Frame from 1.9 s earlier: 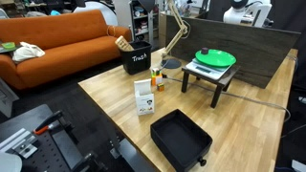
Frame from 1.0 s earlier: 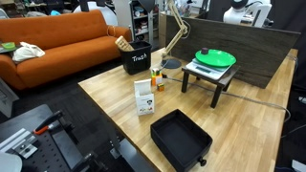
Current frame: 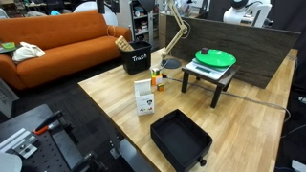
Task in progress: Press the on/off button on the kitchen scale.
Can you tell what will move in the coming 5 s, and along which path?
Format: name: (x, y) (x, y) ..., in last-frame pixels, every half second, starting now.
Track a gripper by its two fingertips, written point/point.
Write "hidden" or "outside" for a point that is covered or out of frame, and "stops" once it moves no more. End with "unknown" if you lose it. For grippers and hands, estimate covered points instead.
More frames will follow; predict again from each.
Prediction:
gripper: (116, 12)/(102, 13) (126, 14)/(116, 15) (142, 18)/(135, 18) (143, 18)/(137, 18) (150, 18)/(144, 18) (162, 30)/(158, 27) (167, 32)/(162, 29) (170, 30)/(165, 28) (175, 32)/(171, 30) (186, 43)/(183, 40) (186, 42)/(183, 39)

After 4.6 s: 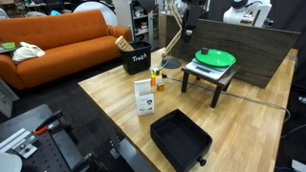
gripper: (186, 43)/(183, 40) (186, 43)/(183, 39) (193, 46)/(188, 42) (194, 53)/(192, 50) (191, 54)/(191, 54) (190, 59)/(190, 59) (193, 63)/(193, 63) (192, 65)/(192, 65) stops

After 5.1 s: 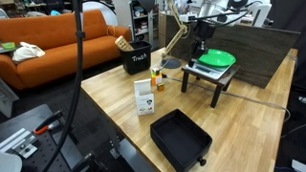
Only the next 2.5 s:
gripper: (191, 66)/(191, 66) (193, 62)/(193, 62) (193, 39)/(193, 39) (185, 28)/(185, 28) (180, 28)/(180, 28) (180, 28)/(180, 28)

